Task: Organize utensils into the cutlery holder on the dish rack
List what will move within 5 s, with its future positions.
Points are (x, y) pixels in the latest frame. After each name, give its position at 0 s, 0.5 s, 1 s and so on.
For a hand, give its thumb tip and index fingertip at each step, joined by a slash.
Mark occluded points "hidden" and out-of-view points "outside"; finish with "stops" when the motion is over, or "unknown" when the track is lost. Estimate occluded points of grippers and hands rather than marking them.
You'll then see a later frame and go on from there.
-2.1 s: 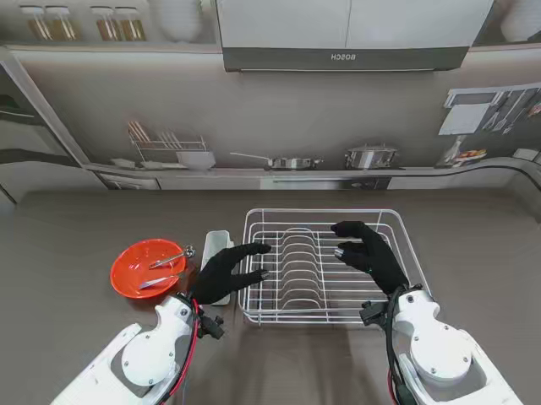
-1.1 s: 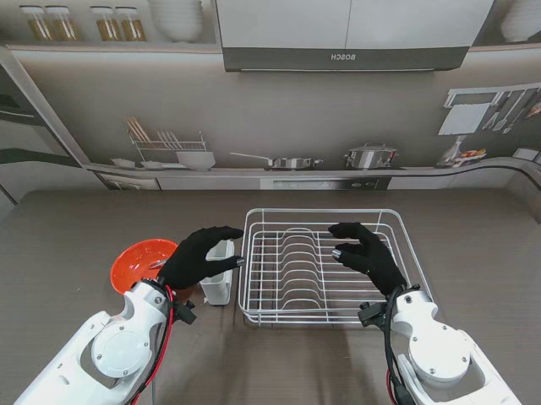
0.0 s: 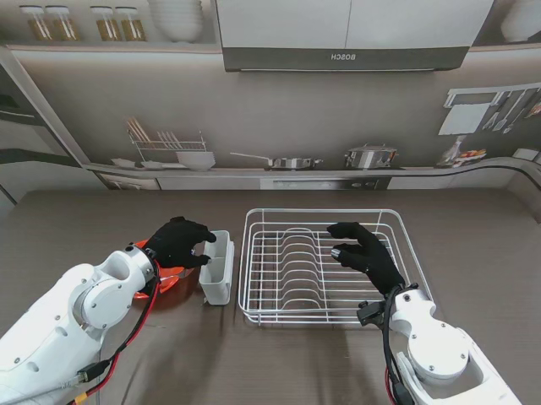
white plastic cutlery holder: (216, 267) (216, 267) (215, 266) (215, 265) (216, 266) (214, 268) (213, 269) (213, 265) (219, 253) (227, 248) (229, 253)
left black-gloved robot hand: (211, 260)/(216, 240) (216, 261)/(219, 245) (221, 261)/(222, 249) (221, 261)/(223, 251) (220, 263)/(224, 251) (217, 264)/(221, 253) (216, 264)/(220, 254) (217, 260)/(220, 250) (223, 248)/(226, 238) (233, 243)/(235, 233) (237, 246)/(238, 237)

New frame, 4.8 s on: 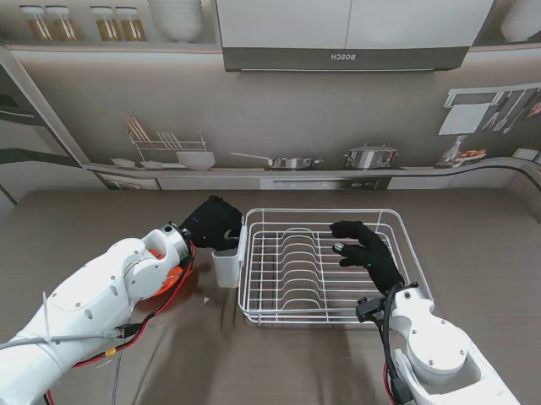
white plastic cutlery holder: (229, 251) (229, 256) (229, 260) (230, 264) stops
left black-gloved robot hand: (237, 245)/(238, 235) (237, 249)/(238, 239) (236, 253)/(238, 243) (236, 257)/(238, 247) (235, 261)/(236, 252) (234, 264)/(234, 254) (234, 265)/(234, 251) (231, 261)/(231, 243) (214, 254)/(210, 234) (185, 259)/(179, 242) (179, 256)/(173, 238)

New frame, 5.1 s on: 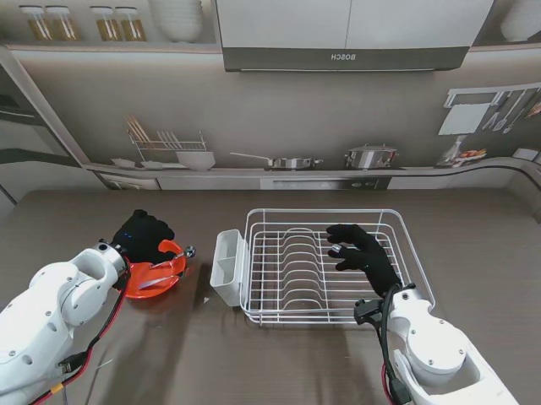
small metal spoon: (173, 257) (173, 257) (173, 257) (173, 257) (172, 258) (171, 258) (171, 259) (173, 258) (174, 256) (173, 253) (173, 246)
left black-gloved robot hand: (178, 256)/(172, 238) (183, 251)/(181, 234) (189, 251)/(187, 235) (192, 251)/(189, 238) (192, 251)/(190, 240) (191, 250)/(189, 245) (191, 250)/(190, 246) (193, 251)/(191, 246) (192, 249)/(191, 245) (190, 245)/(187, 242) (188, 239)/(185, 234)

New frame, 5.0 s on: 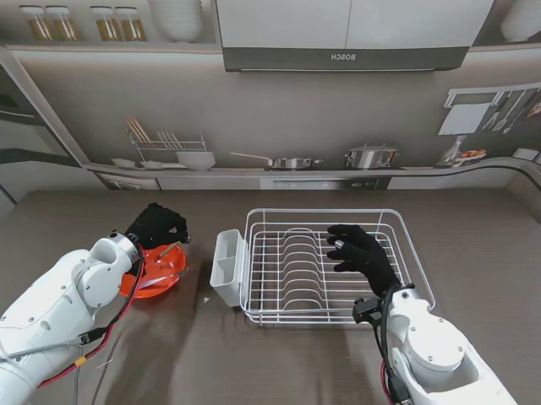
small metal spoon: (173, 246) (184, 234) (203, 224) (221, 217) (230, 222) (233, 234) (233, 241) stops
left black-gloved robot hand: (188, 239)/(185, 234) (195, 223)/(193, 219) (211, 210)/(208, 206) (227, 202)/(223, 198) (235, 206)/(232, 202) (237, 218)/(234, 213) (235, 226)/(234, 221) (236, 230)/(233, 226) (227, 230)/(226, 222) (206, 245)/(206, 236) (192, 262)/(194, 248)

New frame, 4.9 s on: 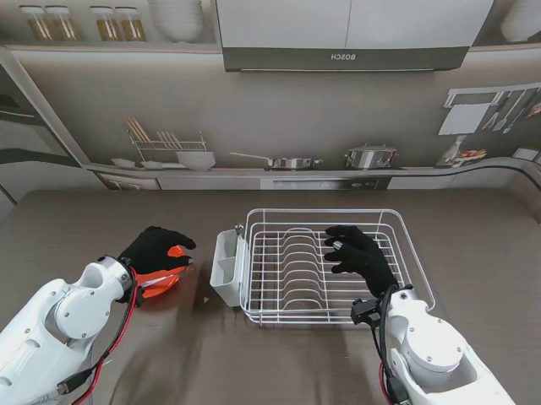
small metal fork: (165, 278) (165, 278) (165, 278) (165, 279) (166, 279) (166, 279) (164, 276) (161, 272) (156, 267) (163, 256) (199, 241)
left black-gloved robot hand: (193, 261)/(194, 247) (188, 268)/(194, 254) (187, 271)/(195, 256) (189, 271)/(196, 259) (191, 270)/(194, 264) (191, 269)/(193, 265) (187, 264)/(188, 260) (182, 256)/(183, 252) (177, 249)/(178, 244) (180, 236)/(181, 231) (212, 218)/(213, 213)

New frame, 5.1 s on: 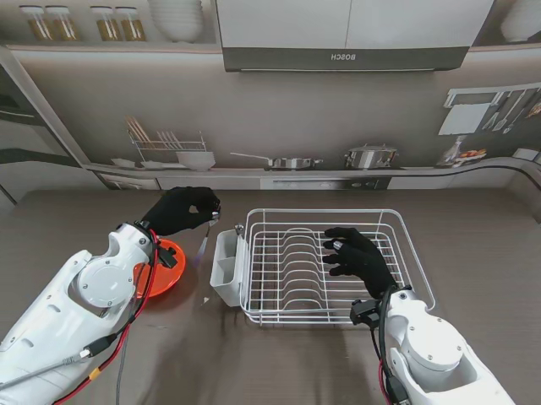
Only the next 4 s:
small metal fork: (205, 239) (228, 242) (231, 255) (232, 267) (222, 270) stops
left black-gloved robot hand: (218, 215)/(219, 210) (238, 213)/(239, 209) (241, 230)/(242, 225) (240, 246)/(241, 240) (239, 248)/(243, 230) (237, 240)/(238, 219) (246, 244)/(247, 217) (253, 249)/(252, 223) (256, 253)/(254, 227)

